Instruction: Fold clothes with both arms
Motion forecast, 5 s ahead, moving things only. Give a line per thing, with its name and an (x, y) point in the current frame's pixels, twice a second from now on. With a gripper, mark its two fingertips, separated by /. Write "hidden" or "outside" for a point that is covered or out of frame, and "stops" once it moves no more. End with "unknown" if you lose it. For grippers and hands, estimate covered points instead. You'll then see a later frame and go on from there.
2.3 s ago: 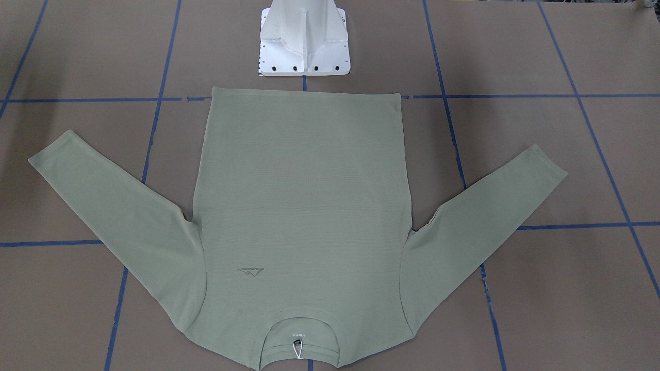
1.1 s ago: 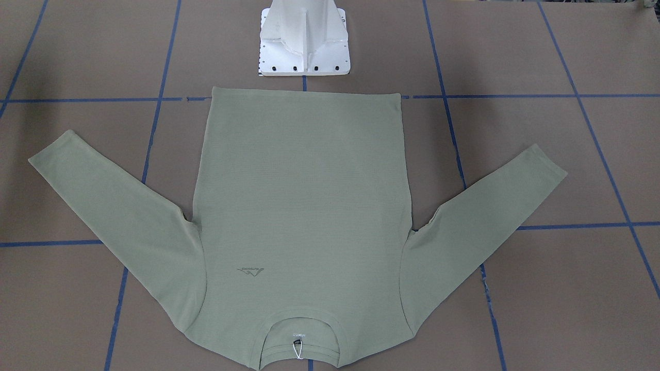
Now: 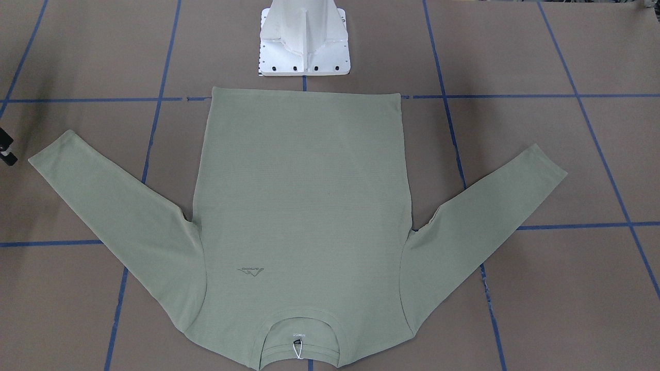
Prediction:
green long-sleeve shirt: (299, 229) (299, 229) (299, 229) (299, 229) (299, 229) (299, 229) (302, 229) (310, 230) (319, 231) (326, 232) (327, 232)
robot's right gripper: (15, 163)/outside (41, 161)/(15, 164) (47, 159)/(23, 161) (47, 160)/(25, 162) (44, 162)/(31, 163) (43, 161)/(42, 161) (49, 147)/(48, 148) (92, 173)/(91, 173) (219, 199)/(218, 199) (353, 232)/(351, 232) (380, 217)/(379, 217)

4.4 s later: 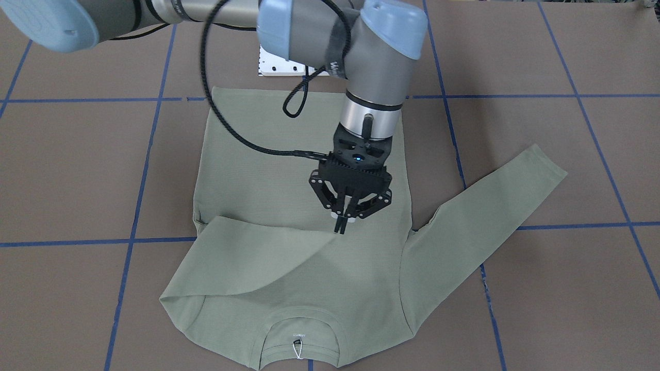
robot's left gripper: outside outside outside outside outside outside/(659, 127) (629, 156)/(588, 135) (587, 155)/(552, 136) (566, 156)/(534, 139) (556, 157)/(526, 140) (544, 156)/(527, 146)
robot's right gripper: (341, 231)/(340, 230) (378, 219)/(376, 218) (384, 222)/(383, 222) (393, 235)/(381, 233) (414, 239)/(367, 229) (327, 249)/(275, 241) (172, 245)/(116, 249) (16, 194)/outside outside stops

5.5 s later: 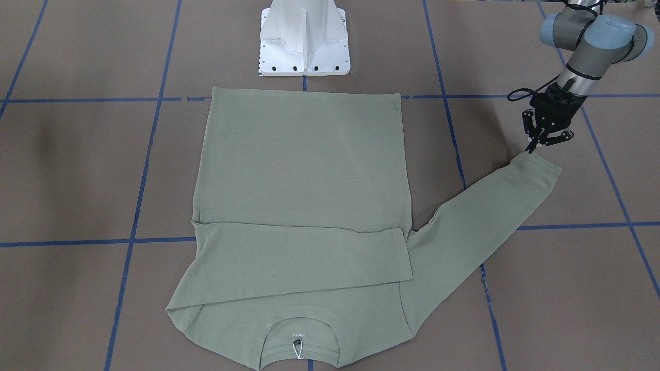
green long-sleeve shirt: (327, 232) (320, 234) (312, 236) (304, 234) stops
robot's left gripper: (527, 153)/(526, 152) (510, 179)/(509, 179) (455, 217)/(454, 217) (338, 236)/(337, 235) (256, 213)/(255, 212) (240, 199)/(235, 196) (257, 196)/(226, 175) (342, 202)/(305, 179) (440, 214)/(402, 186) (472, 214)/(435, 187) (472, 213)/(435, 185)
robot's right gripper: outside outside outside outside outside outside outside (76, 199)/(24, 211) (220, 228)/(175, 232) (286, 236)/(249, 237) (288, 238)/(260, 239)

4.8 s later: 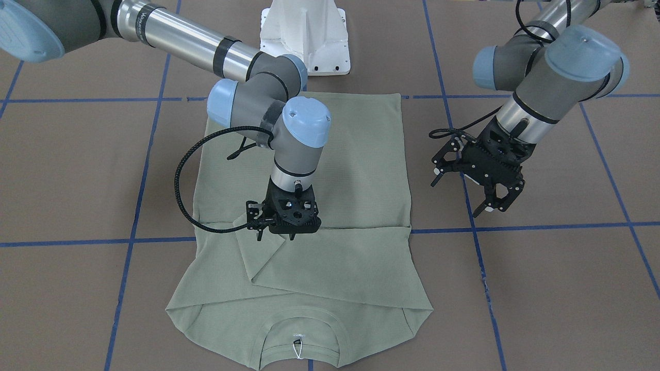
robot's left gripper: (473, 213)/(435, 185) (472, 213)/(435, 185) (472, 214)/(435, 186) (473, 214)/(435, 186) (472, 214)/(435, 186) (472, 214)/(435, 186) (471, 213)/(434, 186) (470, 212)/(432, 185) (470, 213)/(432, 185) (471, 210)/(433, 185) (459, 168)/(423, 149)
robot's right gripper: (290, 237)/(259, 238) (286, 238)/(262, 239) (290, 241)/(270, 242) (288, 242)/(271, 243) (286, 242)/(272, 243) (278, 244)/(278, 244) (248, 255)/(248, 256) (191, 274)/(191, 274) (200, 275)/(178, 280) (229, 239)/(186, 245) (205, 151)/(166, 153)

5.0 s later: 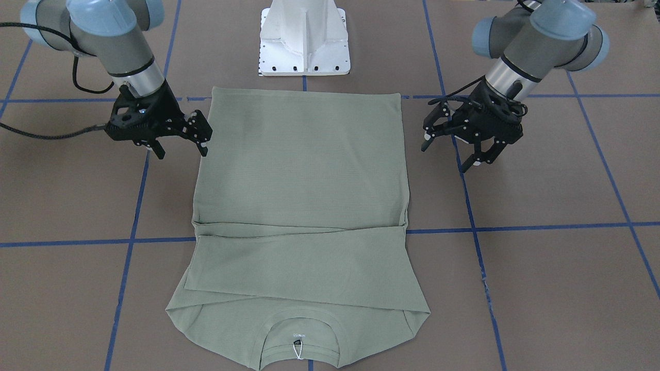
robot's left gripper: (460, 171)/(424, 151) (422, 118)/(393, 107) (406, 97)/(385, 93) (400, 92)/(383, 90) (399, 91)/(383, 89) (400, 92)/(383, 89) (400, 93)/(384, 91) (400, 95)/(385, 93) stops
robot's right gripper: (205, 154)/(166, 157) (215, 93)/(182, 92) (207, 78)/(179, 79) (203, 79)/(175, 80) stops

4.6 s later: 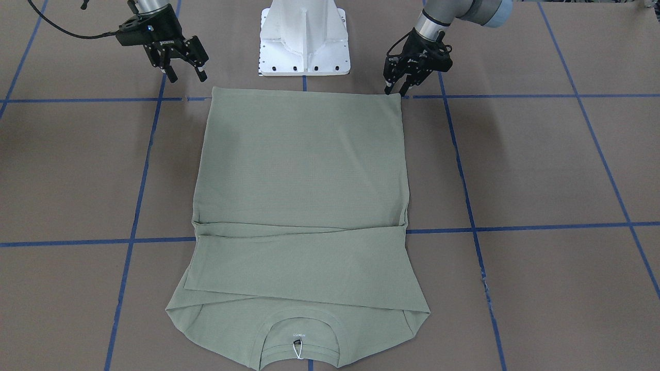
robot's left gripper: (400, 96)/(386, 94) (399, 98)/(387, 96) (391, 97)/(390, 97) (388, 96)/(388, 96) (380, 92)/(379, 91) stops
robot's right gripper: (204, 82)/(177, 83) (204, 82)/(177, 83) (204, 82)/(177, 83) (206, 83)/(183, 81) (219, 86)/(199, 81) (229, 86)/(210, 82) (232, 87)/(213, 82) (229, 91)/(209, 86) (227, 92)/(212, 88) (221, 96)/(211, 93) (215, 96)/(213, 95)

